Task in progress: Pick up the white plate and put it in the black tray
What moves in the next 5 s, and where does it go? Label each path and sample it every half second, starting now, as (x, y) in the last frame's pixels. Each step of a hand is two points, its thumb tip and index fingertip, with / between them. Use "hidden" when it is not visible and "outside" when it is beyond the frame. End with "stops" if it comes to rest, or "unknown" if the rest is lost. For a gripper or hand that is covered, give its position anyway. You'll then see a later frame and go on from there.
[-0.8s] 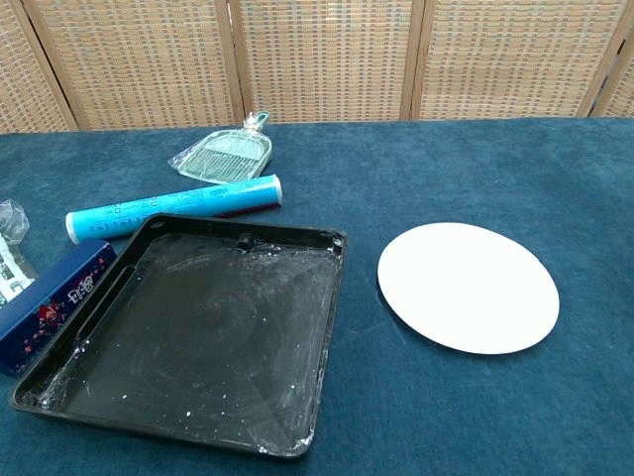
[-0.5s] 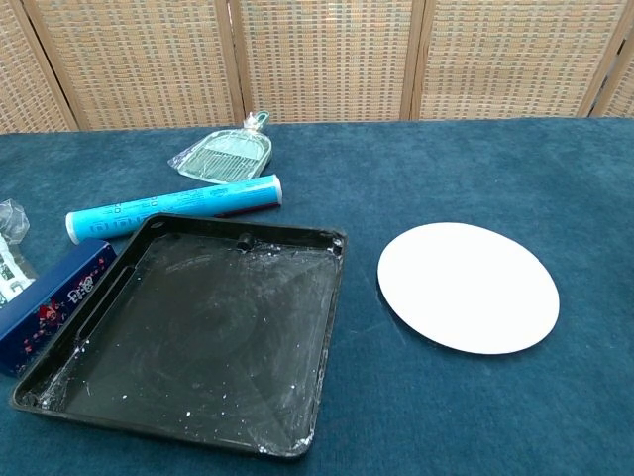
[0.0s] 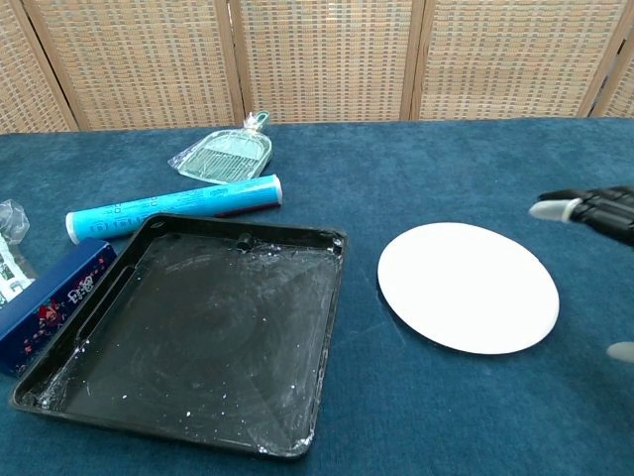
white plate: (468, 288) (468, 288) (467, 286) (465, 273) (462, 247) (459, 202) (390, 140) (273, 193) (214, 258) (202, 296) (200, 303)
five-fingered robot hand: (609, 351)/(531, 211) (531, 359)/(460, 246) (491, 361)/(429, 268) (482, 329)/(437, 268) (478, 277)/(453, 251) (481, 208)/(471, 207) (426, 123)/(411, 123) (302, 165)/(283, 164) (233, 228)/(213, 227) (285, 273)/(174, 220) (432, 215)/(318, 138)

